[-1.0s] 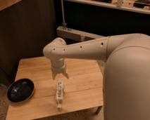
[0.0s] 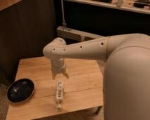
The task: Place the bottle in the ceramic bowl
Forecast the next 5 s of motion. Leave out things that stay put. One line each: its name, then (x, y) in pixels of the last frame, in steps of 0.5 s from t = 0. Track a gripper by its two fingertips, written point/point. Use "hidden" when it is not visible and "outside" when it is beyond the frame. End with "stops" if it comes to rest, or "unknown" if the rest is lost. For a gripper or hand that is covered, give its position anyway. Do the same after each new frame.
clear plastic bottle with white label: (60, 94) (60, 94) (60, 94) (60, 94) (59, 94) (58, 94) (57, 95) (55, 95) (53, 94) (39, 84) (27, 84)
robot's right gripper: (53, 78)/(68, 76) (53, 78)/(68, 76) (53, 78)/(68, 76) (54, 81)/(68, 80) (52, 85)/(66, 85) (50, 89)/(63, 88) (50, 91)/(61, 89) (53, 92)/(55, 91) (52, 91)/(53, 91) (39, 80)/(40, 80) (23, 81)/(24, 80)

